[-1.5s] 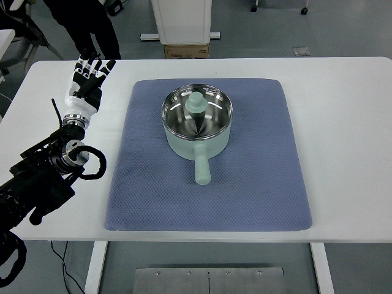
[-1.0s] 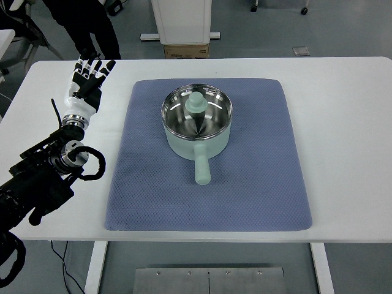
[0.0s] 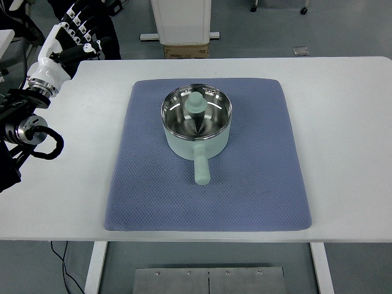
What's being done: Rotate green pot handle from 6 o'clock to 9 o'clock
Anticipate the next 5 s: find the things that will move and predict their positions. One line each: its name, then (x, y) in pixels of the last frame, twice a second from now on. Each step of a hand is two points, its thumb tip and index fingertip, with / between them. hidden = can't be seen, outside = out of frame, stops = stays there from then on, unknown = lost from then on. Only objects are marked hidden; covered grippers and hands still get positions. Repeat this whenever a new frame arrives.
black and white robot hand: (109, 39)/(81, 2) (127, 57)/(125, 5) (145, 74)/(170, 9) (166, 110)/(218, 53) (181, 155)/(248, 124) (178, 178)/(245, 168) (172, 191)/(237, 189) (169, 199)/(231, 199) (164, 198)/(226, 199) (153, 194)/(214, 194) (139, 190)/(200, 188)
bystander's hand: outside outside outside outside outside outside outside (34, 17)/(61, 15) (57, 43)/(78, 42) (51, 52)/(67, 52) (38, 40)/(52, 40)

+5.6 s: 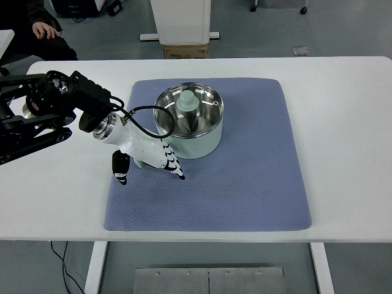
black and white robot hand: (124, 184)/(184, 179) (110, 179)/(169, 173) (96, 173)/(154, 165) (87, 165)/(145, 154) (89, 160)/(145, 147) (101, 137)/(150, 108) (118, 100)/(156, 44) (123, 60)/(132, 5) (115, 42)/(101, 0) (107, 31)/(72, 0) (114, 38)/(82, 6)

